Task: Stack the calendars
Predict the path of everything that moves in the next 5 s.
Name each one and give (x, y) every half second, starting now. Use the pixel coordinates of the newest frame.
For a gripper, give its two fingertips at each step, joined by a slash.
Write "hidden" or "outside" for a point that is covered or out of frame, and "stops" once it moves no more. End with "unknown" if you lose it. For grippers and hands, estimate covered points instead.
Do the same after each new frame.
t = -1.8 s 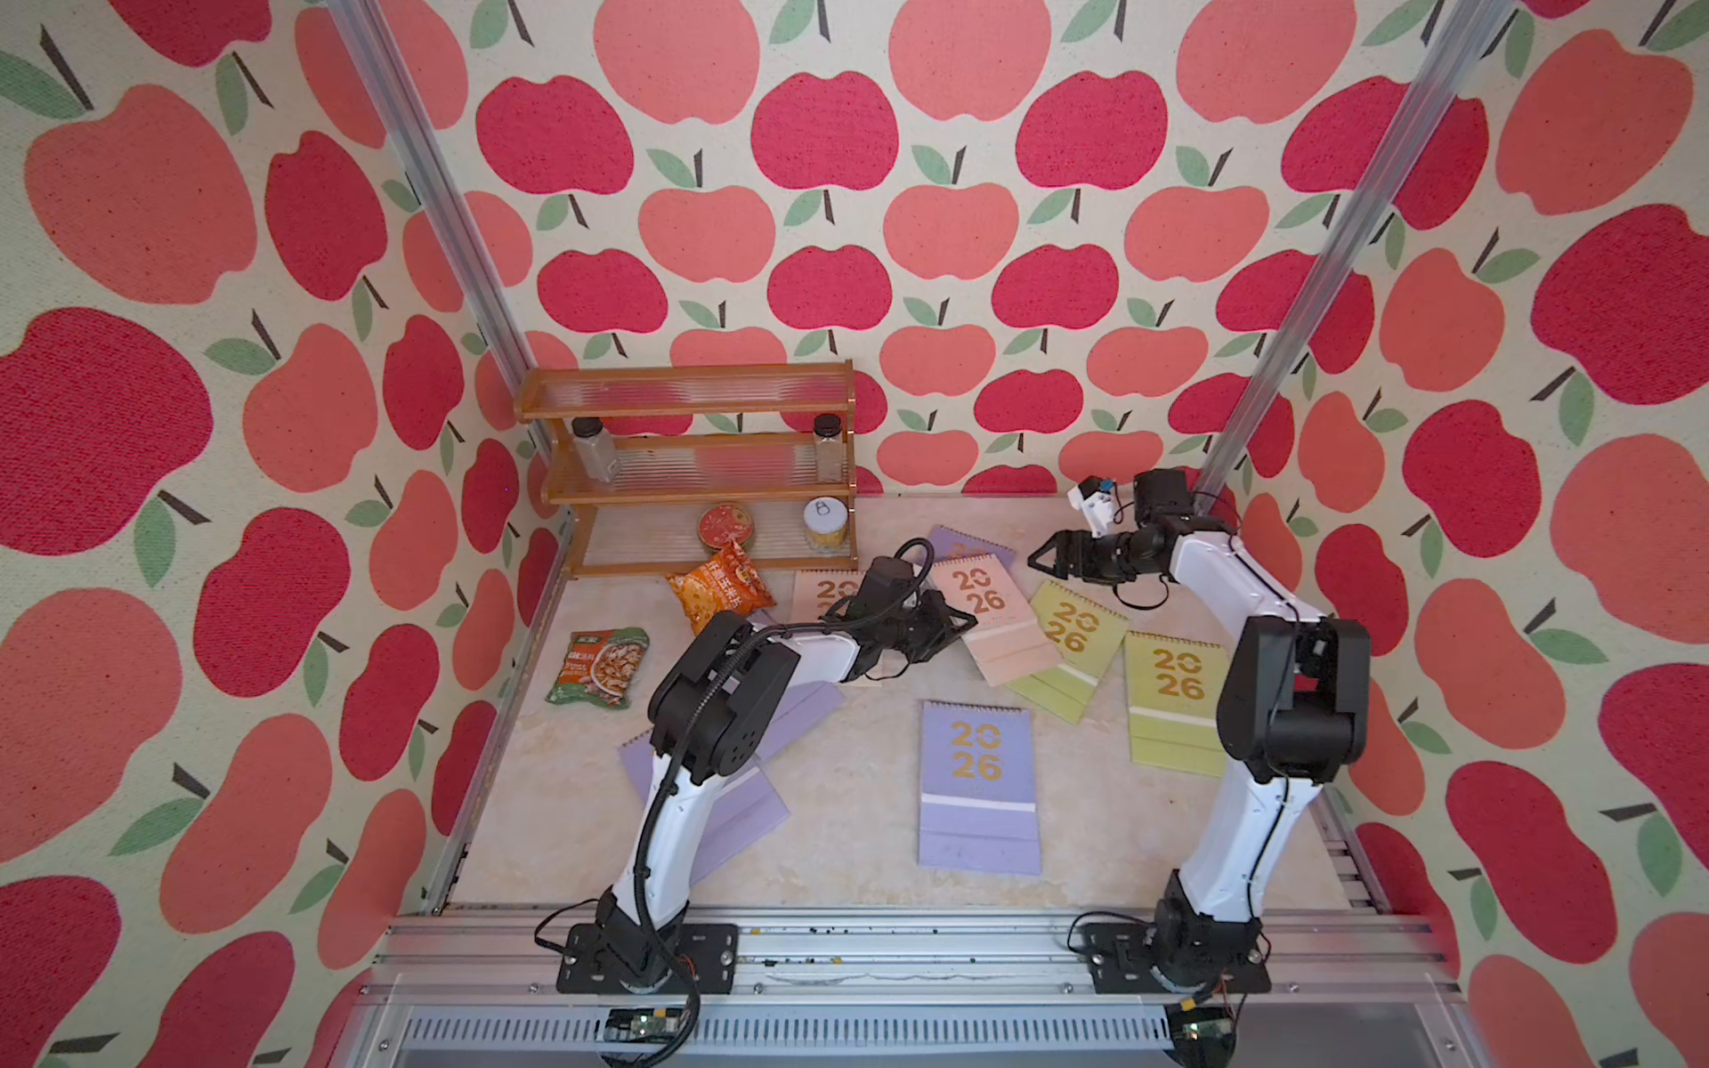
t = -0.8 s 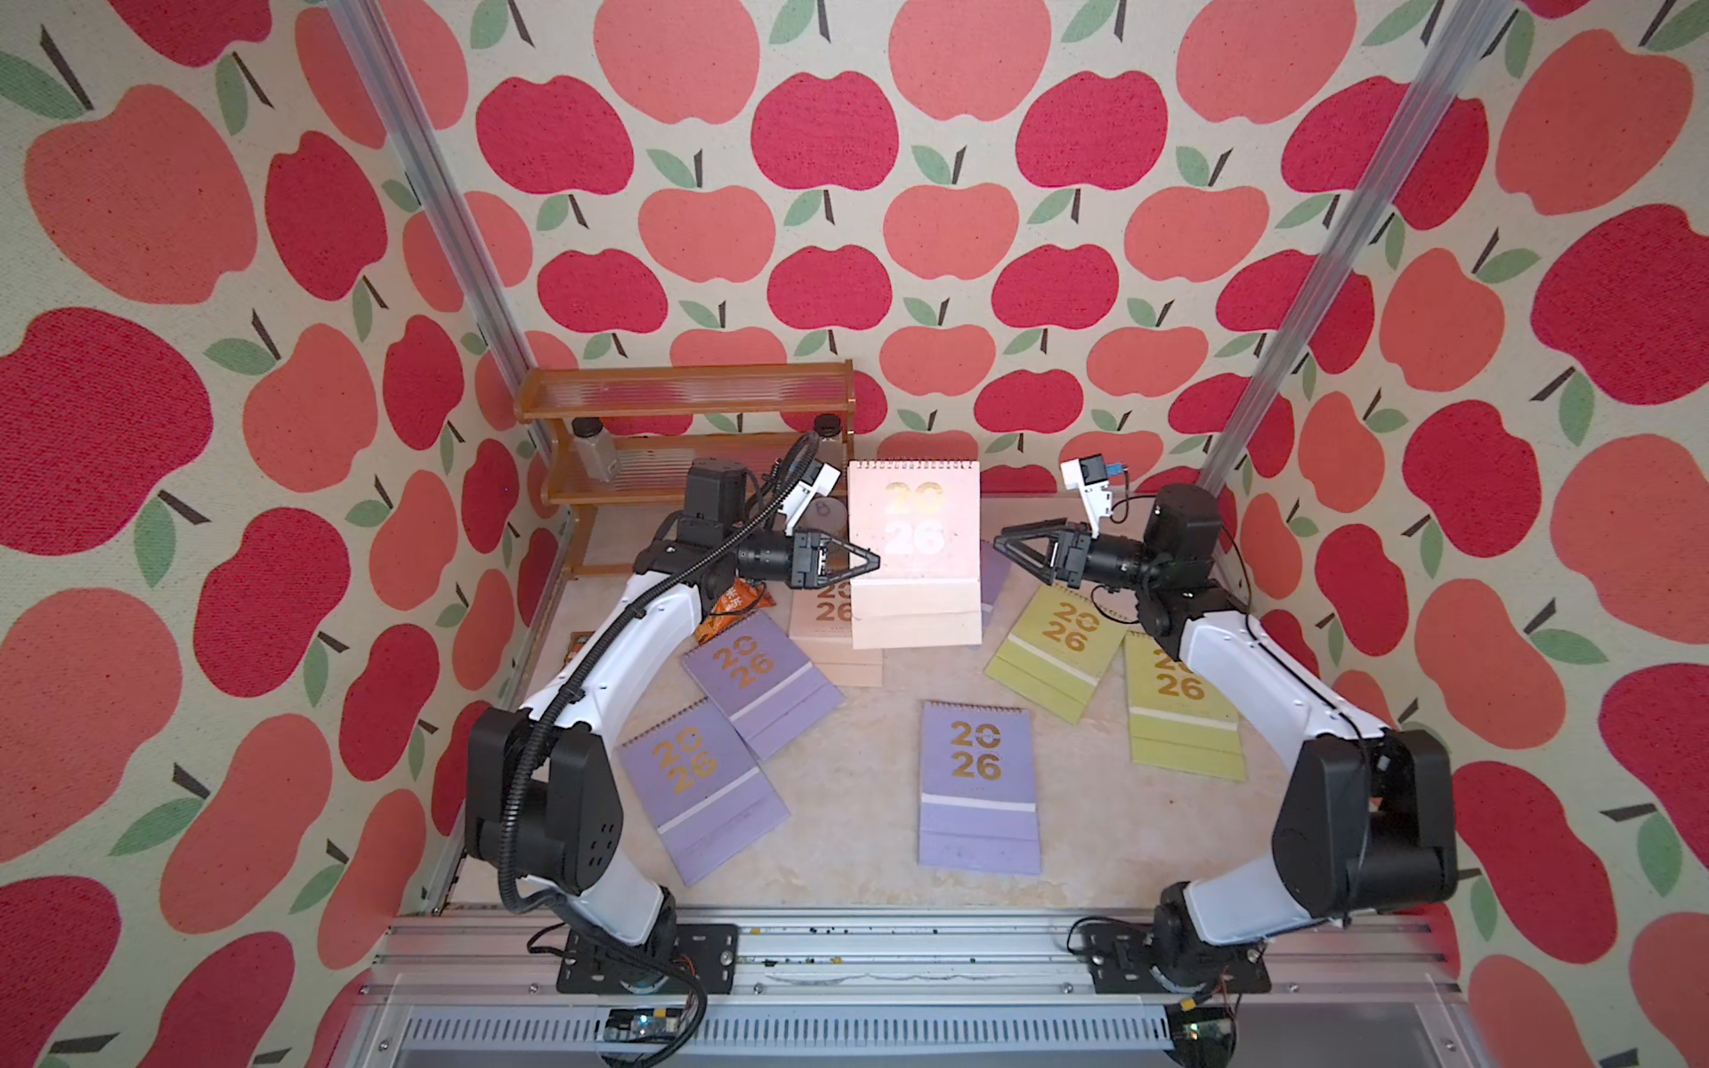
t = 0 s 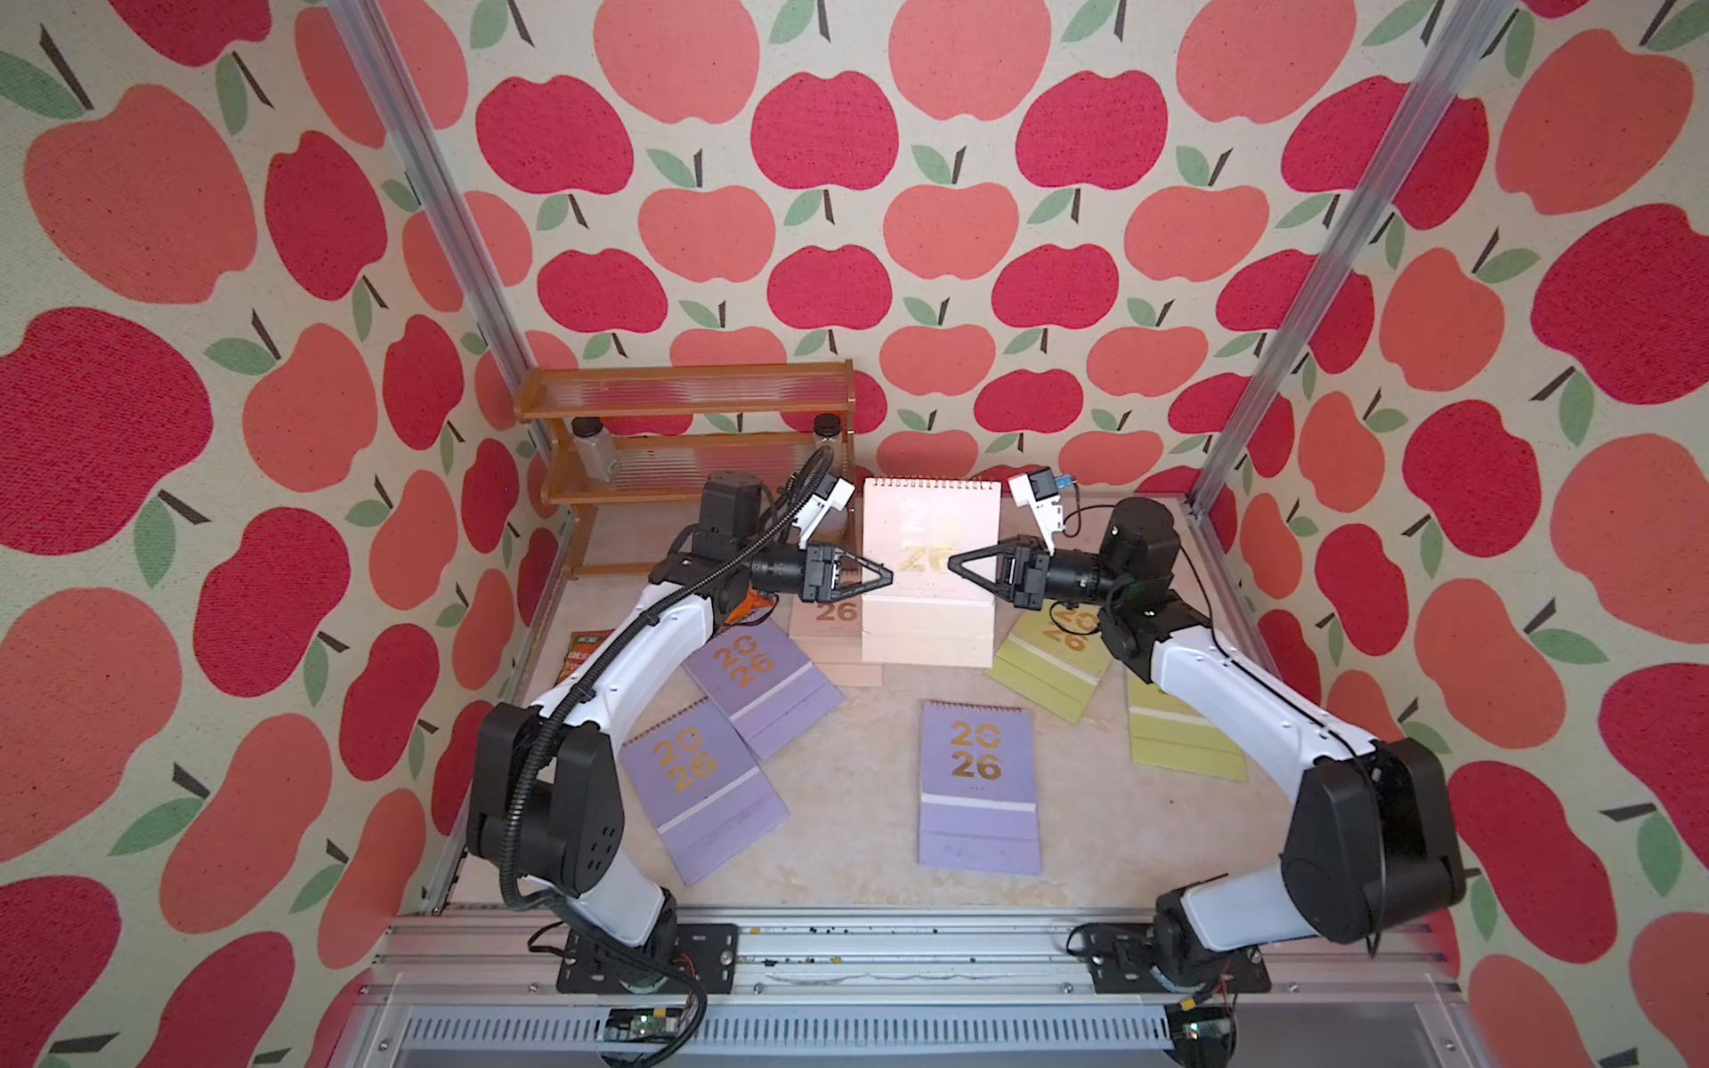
pink 2026 calendar: (929, 571) (927, 593) (932, 601) (937, 606) (937, 609) (967, 696) (983, 757) (980, 776) stops
robot's left gripper: (885, 576)/(889, 577) (877, 532)/(881, 534) (883, 536)/(885, 537) (888, 541)/(889, 541) stops
robot's right gripper: (950, 562)/(951, 560) (949, 582)/(949, 580) (953, 595)/(953, 591) (973, 588)/(975, 583) (974, 584)/(975, 582) (1007, 646)/(1009, 648) (1012, 731)/(1015, 735) stops

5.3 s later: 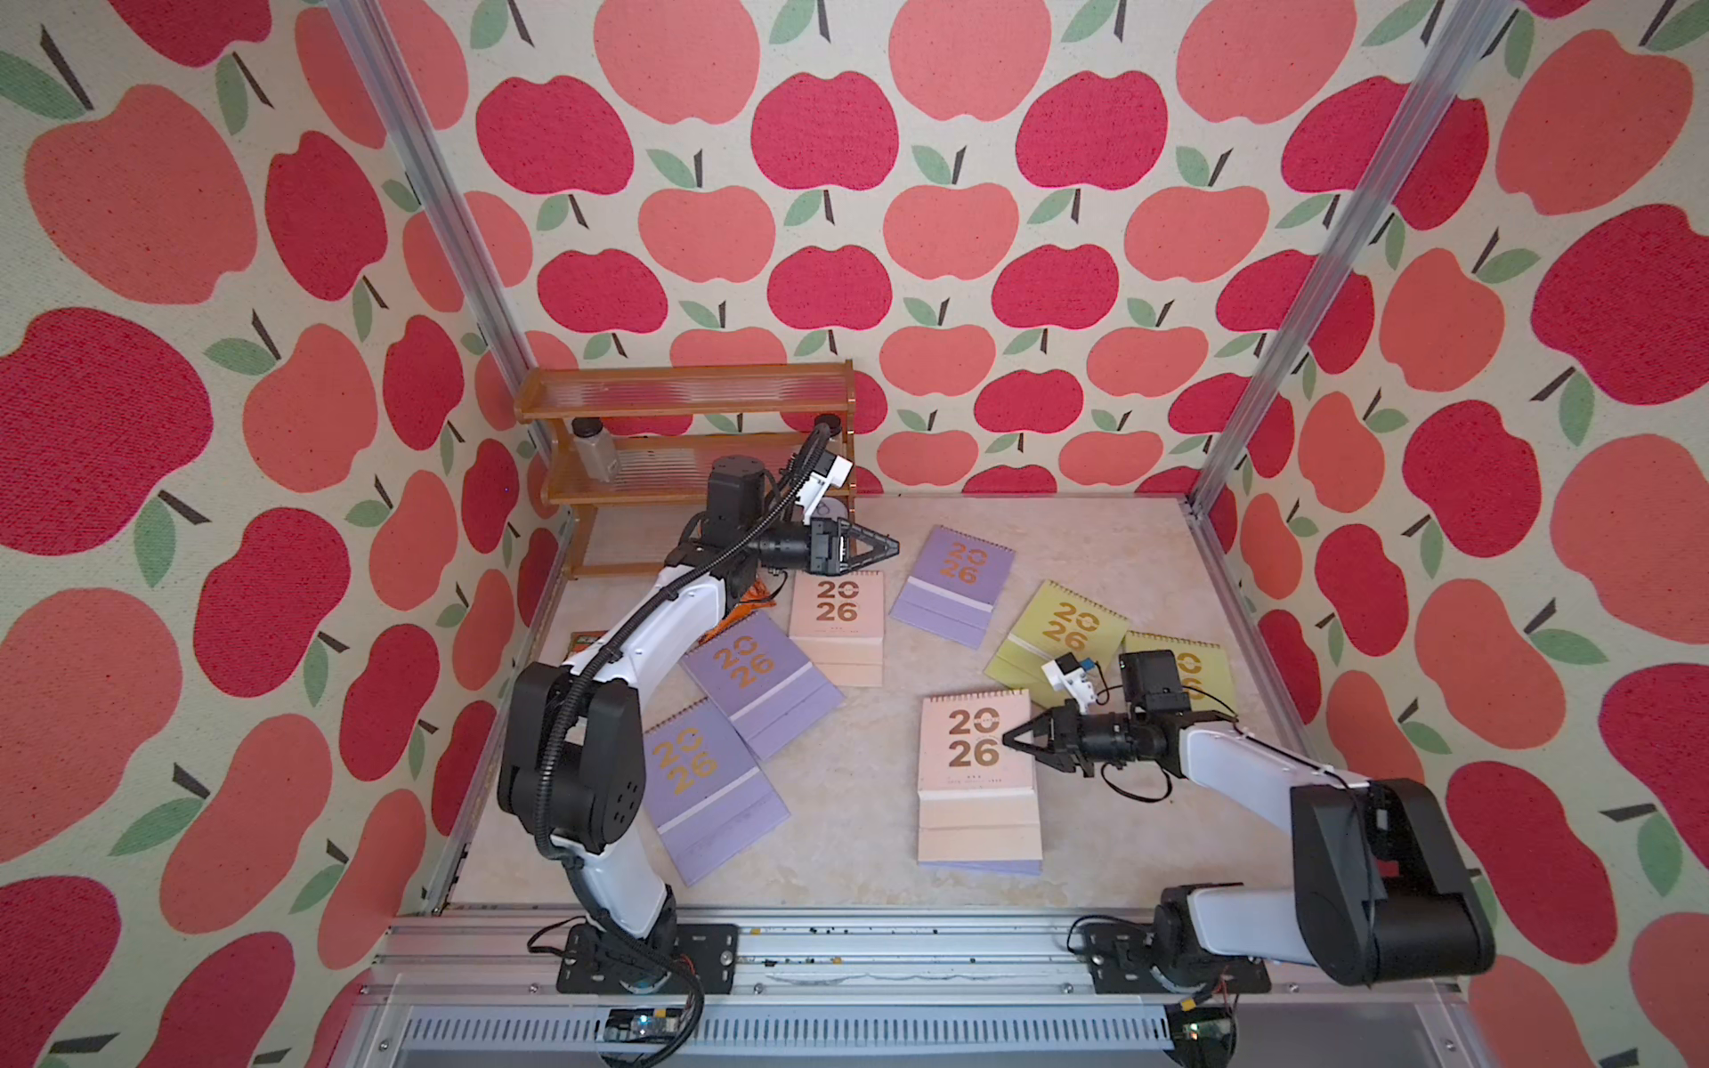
robot's left gripper: (884, 547)/(896, 548) (884, 548)/(896, 548) (884, 549)/(896, 549) (885, 550)/(897, 549) (937, 562)/(964, 561) (980, 592)/(1016, 588) (988, 620)/(1026, 613) (997, 629)/(1034, 619) (1001, 631)/(1038, 620) (1003, 632)/(1040, 621) (992, 614)/(1029, 605)
robot's right gripper: (1004, 740)/(1007, 743) (1005, 746)/(1013, 754) (1004, 746)/(1020, 762) (1008, 731)/(1037, 753) (1075, 647)/(1121, 678) (1100, 638)/(1145, 675) (1084, 626)/(1120, 663) (1067, 620)/(1102, 656) (1062, 612)/(1087, 644) (1070, 634)/(1082, 652) (1082, 634)/(1085, 638)

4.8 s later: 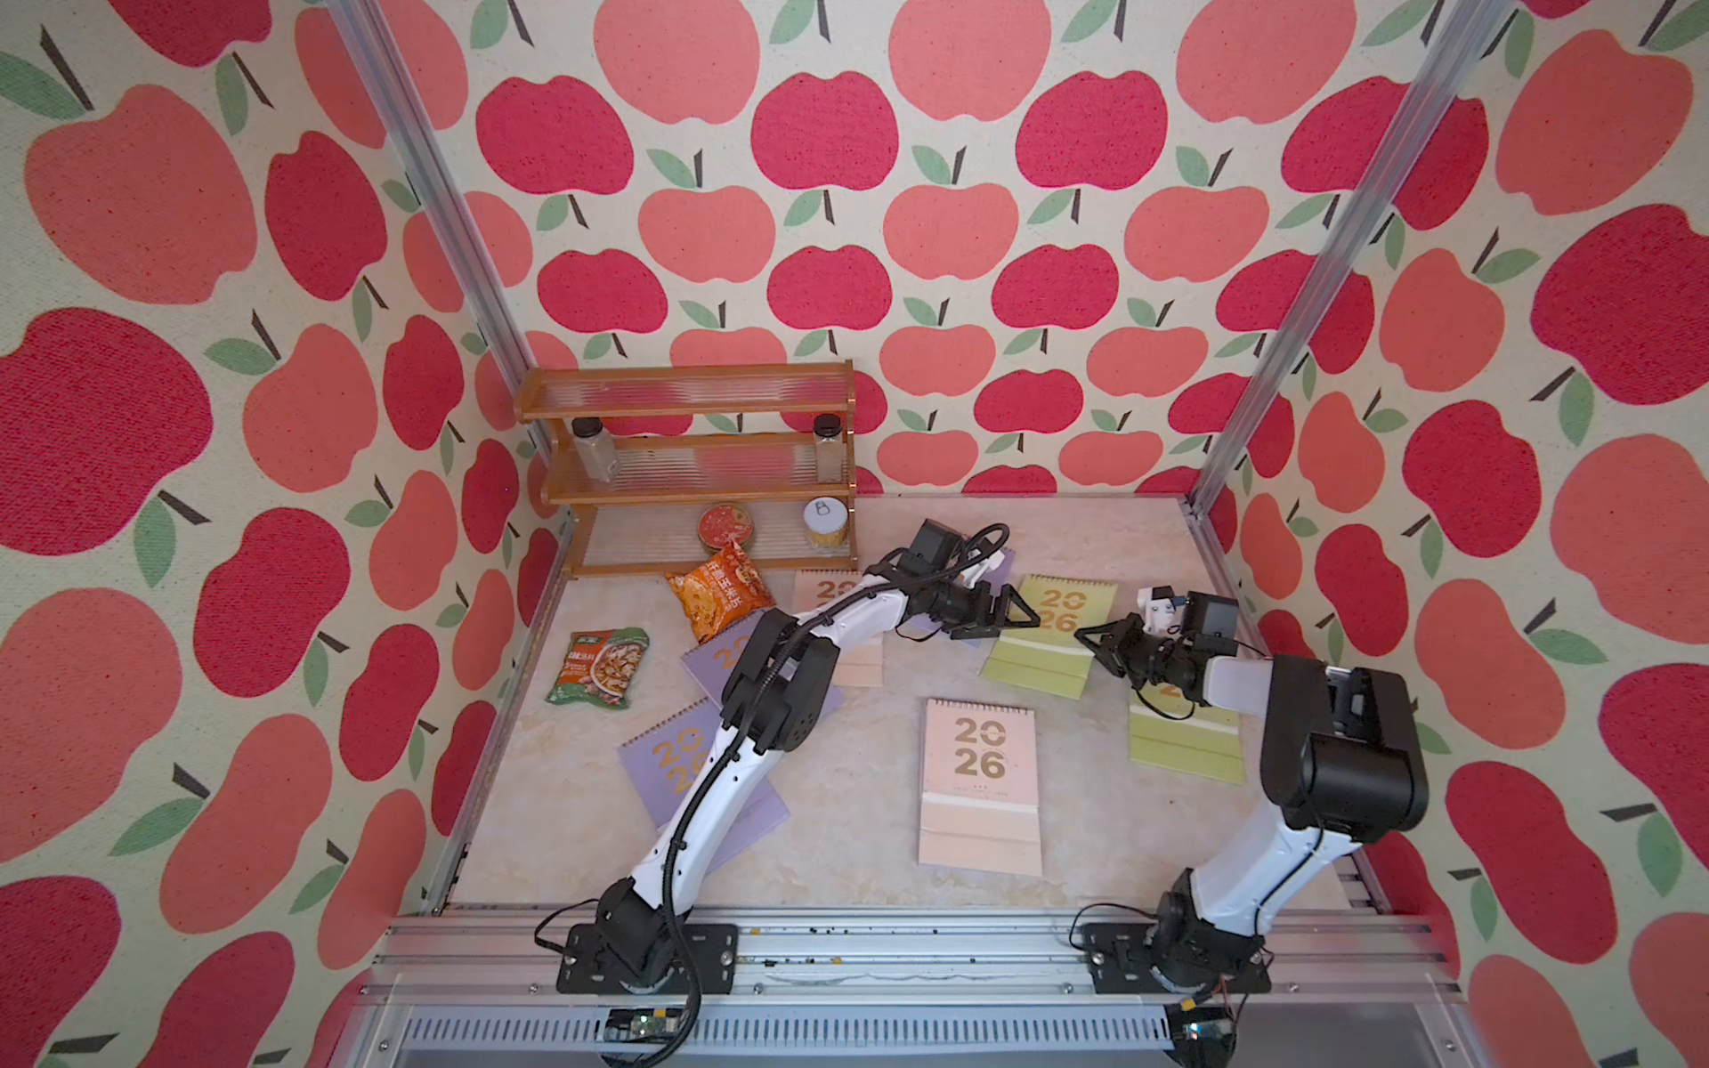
green 2026 calendar: (1049, 635) (1068, 595) (1033, 581) (969, 589) (938, 593) (938, 602) (940, 614) (945, 614) (951, 651) (977, 741) (978, 766)
robot's left gripper: (1002, 631)/(1038, 622) (934, 493)/(965, 490) (888, 558)/(914, 551) (892, 538)/(911, 535) (895, 539)/(896, 538) (902, 551)/(903, 551) (906, 553)/(908, 553) (912, 554)/(913, 554) (888, 545)/(899, 542) stops
robot's right gripper: (1078, 634)/(1081, 638) (1100, 602)/(1104, 606) (1045, 566)/(1046, 569) (982, 588)/(983, 589) (972, 587)/(972, 588) (1009, 588)/(1014, 587) (995, 608)/(995, 603) (974, 604)/(973, 603) (977, 635)/(978, 636) (1004, 724)/(1006, 727) (1003, 746)/(1005, 749)

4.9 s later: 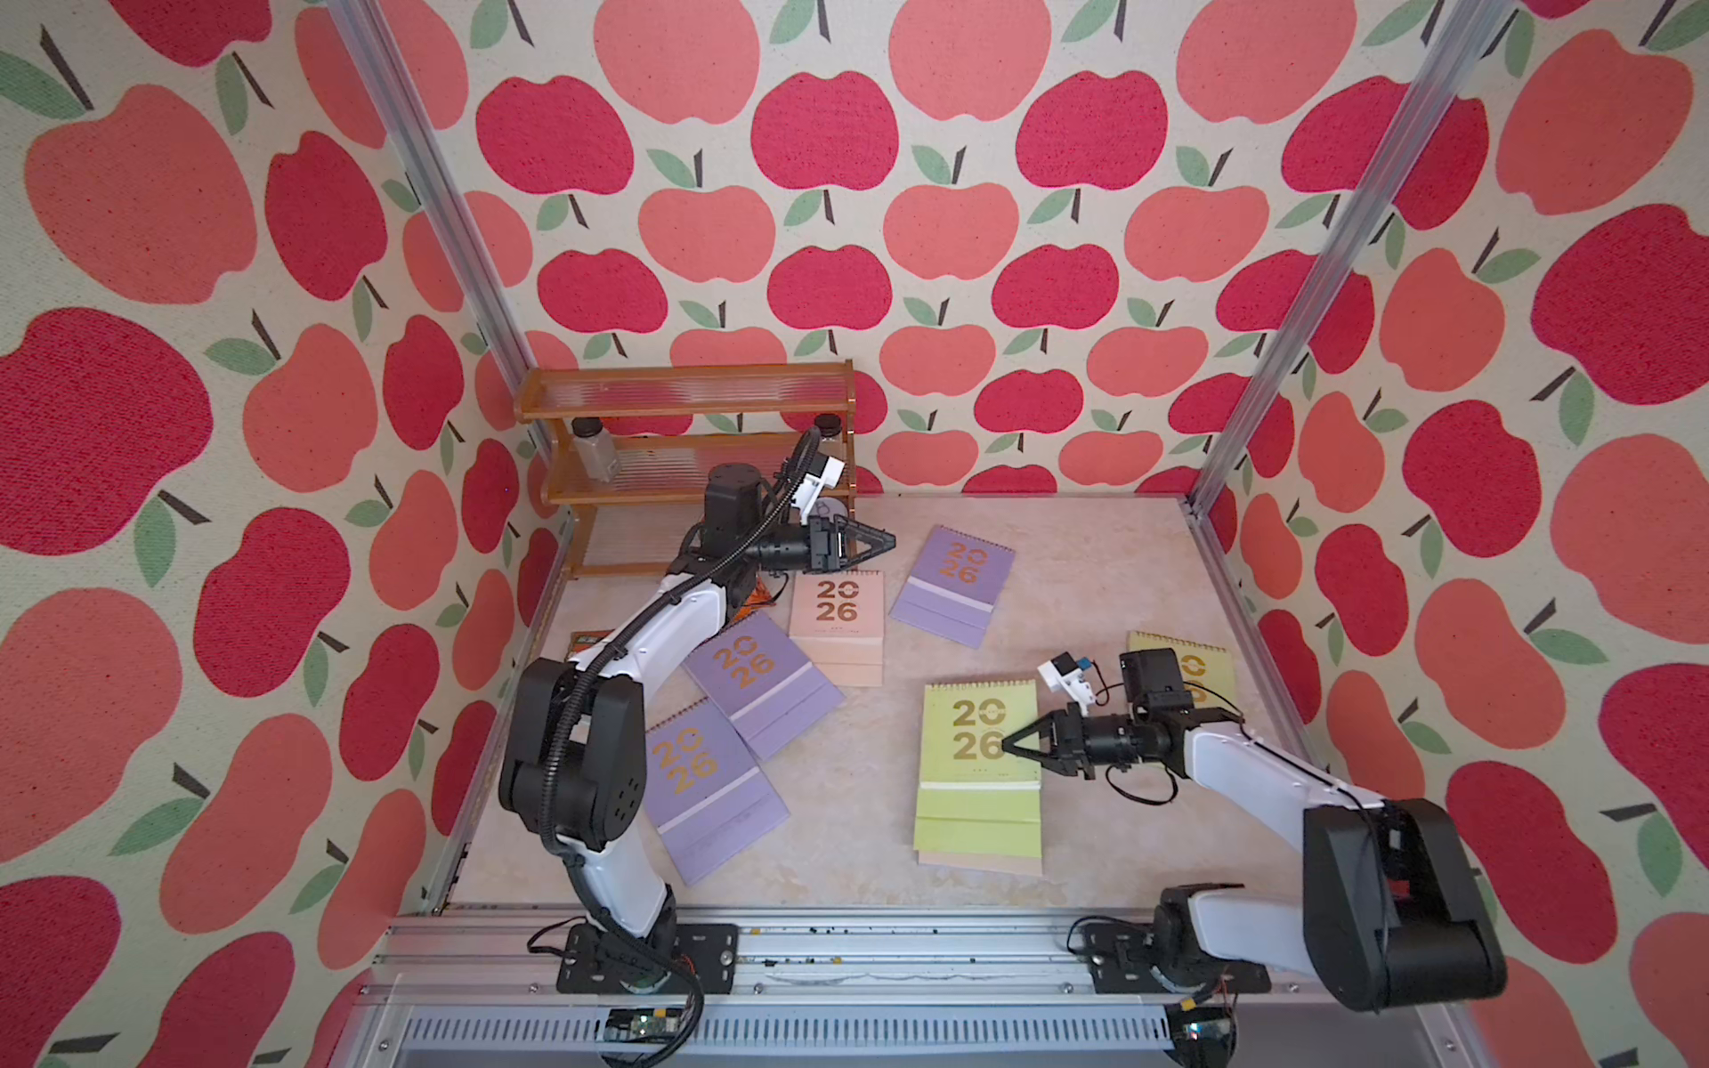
robot's left gripper: (881, 545)/(892, 542) (881, 545)/(892, 542) (883, 546)/(894, 543) (884, 546)/(894, 543) (884, 546)/(895, 543) (885, 546)/(896, 543) (886, 547)/(896, 543) (892, 550)/(912, 545) (1019, 606)/(1048, 593) (1082, 615)/(1112, 598) (1086, 658)/(1120, 638)
robot's right gripper: (1004, 745)/(1006, 748) (1006, 745)/(1009, 748) (1007, 751)/(1009, 755) (1006, 754)/(1008, 757) (1006, 756)/(1010, 761) (1008, 761)/(1019, 774) (1011, 751)/(1031, 768) (1041, 714)/(1089, 735) (1194, 672)/(1252, 721) (1224, 672)/(1279, 721) (1203, 668)/(1249, 712)

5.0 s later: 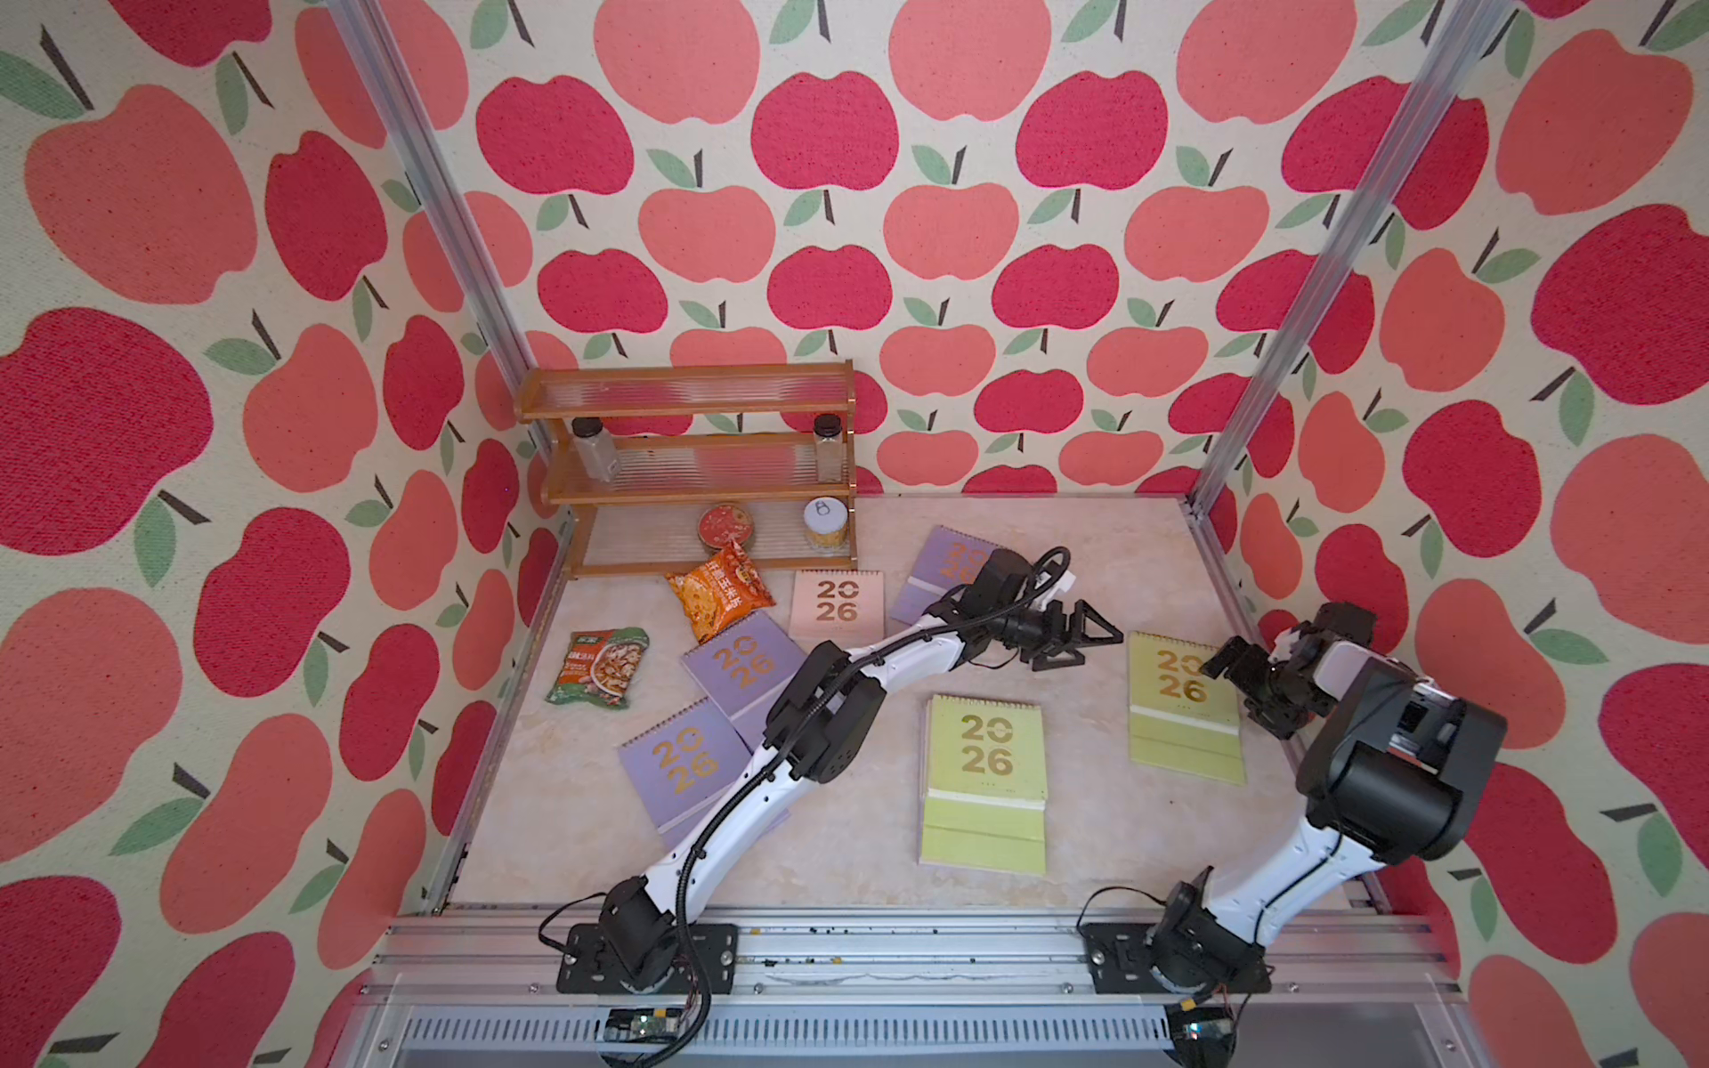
green 2026 calendar: (1183, 705) (1162, 700) (1146, 700) (1126, 700) (1113, 698) (1112, 692) (1115, 689) (1119, 681) (1151, 667) (1140, 585) (1028, 569)
robot's left gripper: (1086, 658)/(1120, 638) (1081, 663)/(1118, 642) (1068, 676)/(1110, 657) (1070, 680)/(1112, 658) (1064, 675)/(1106, 652) (1063, 672)/(1104, 648) (1070, 674)/(1110, 649) (1071, 673)/(1109, 649) (1062, 620)/(1096, 597) (978, 540)/(1004, 522) (940, 551)/(965, 541)
robot's right gripper: (1203, 668)/(1249, 712) (1164, 647)/(1208, 683) (1156, 649)/(1199, 682) (1133, 655)/(1169, 690) (1131, 653)/(1162, 686) (1139, 653)/(1164, 684) (1133, 648)/(1151, 678) (1145, 659)/(1148, 664) (1178, 643)/(1182, 648) (1169, 559)/(1173, 562) (1056, 538)/(1057, 540)

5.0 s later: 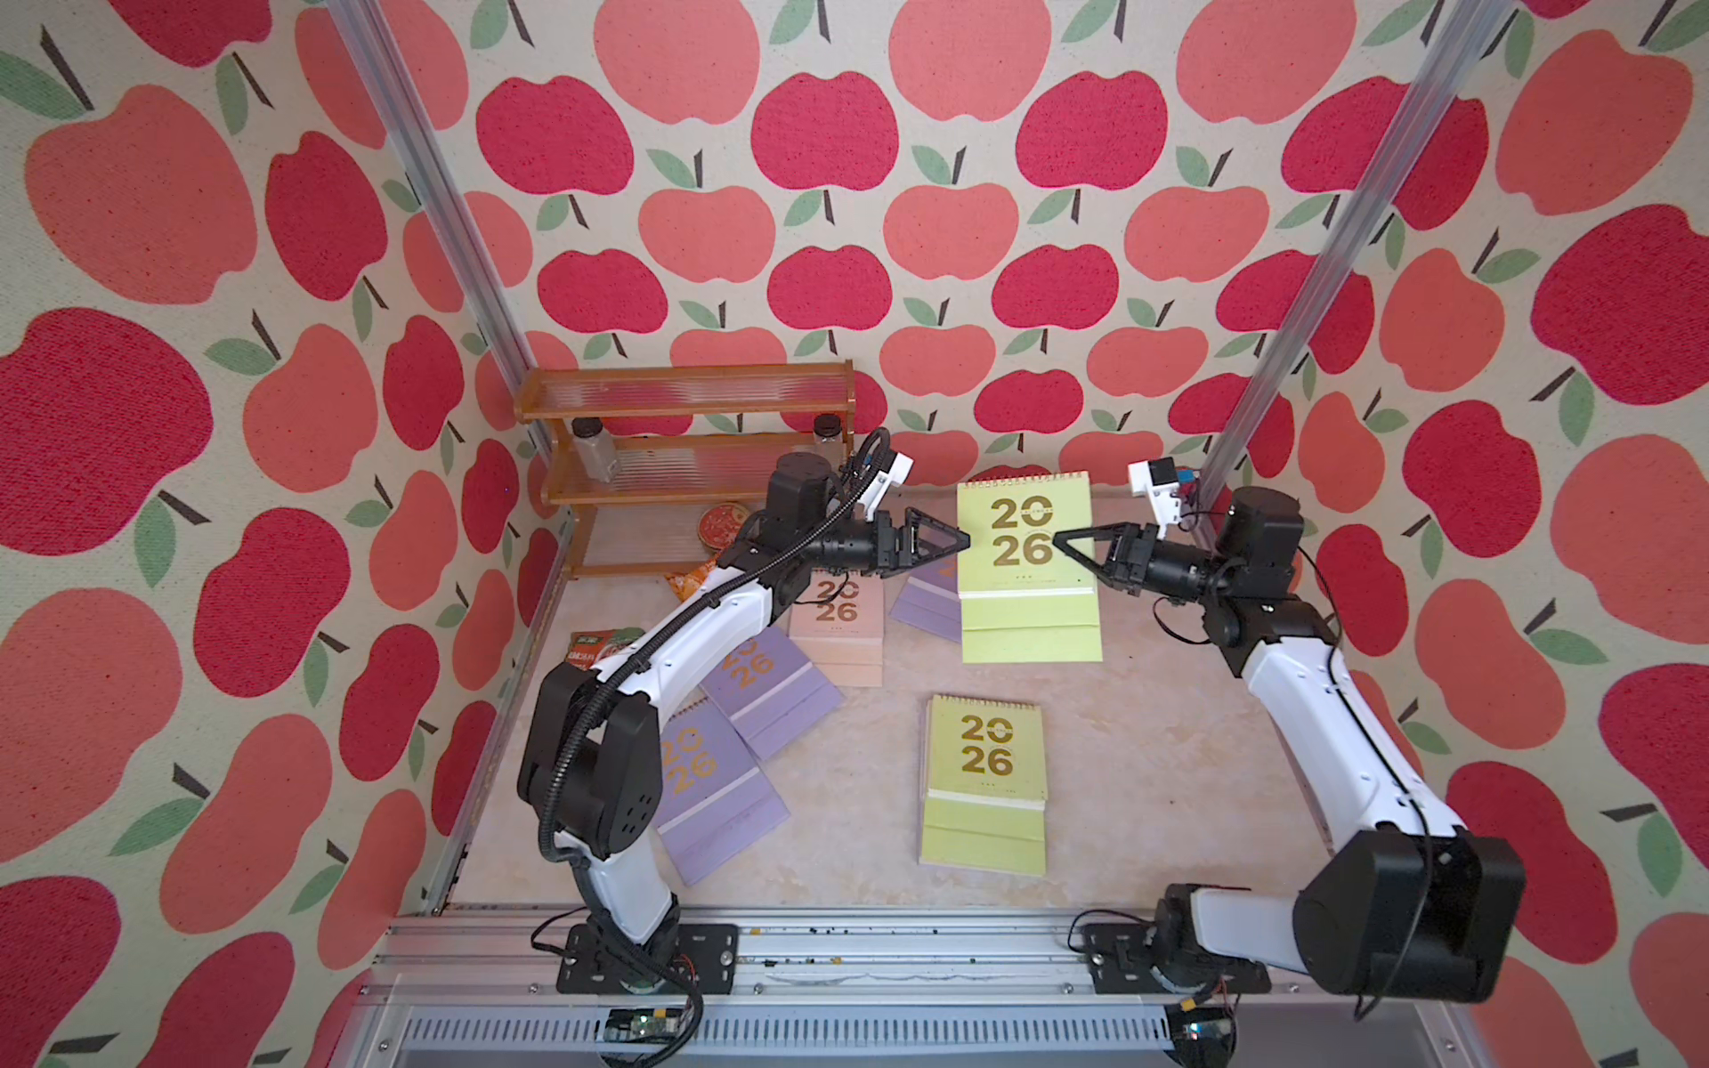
green 2026 calendar: (1028, 569) (994, 582) (972, 587) (964, 593) (959, 606) (959, 606) (961, 625) (988, 721) (986, 768) stops
robot's left gripper: (940, 551)/(965, 541) (918, 552)/(937, 539) (920, 526)/(926, 519) (926, 526)/(927, 524) (929, 531)/(930, 530) (929, 531)/(931, 530) (922, 532)/(934, 523) (901, 522)/(916, 511) stops
robot's right gripper: (1056, 538)/(1057, 540) (1013, 551)/(1014, 553) (995, 557)/(995, 559) (991, 563)/(992, 570) (1018, 595)/(1018, 591) (993, 611)/(992, 607) (991, 626)/(992, 625) (1016, 713)/(1018, 716) (1014, 761)/(1017, 765) stops

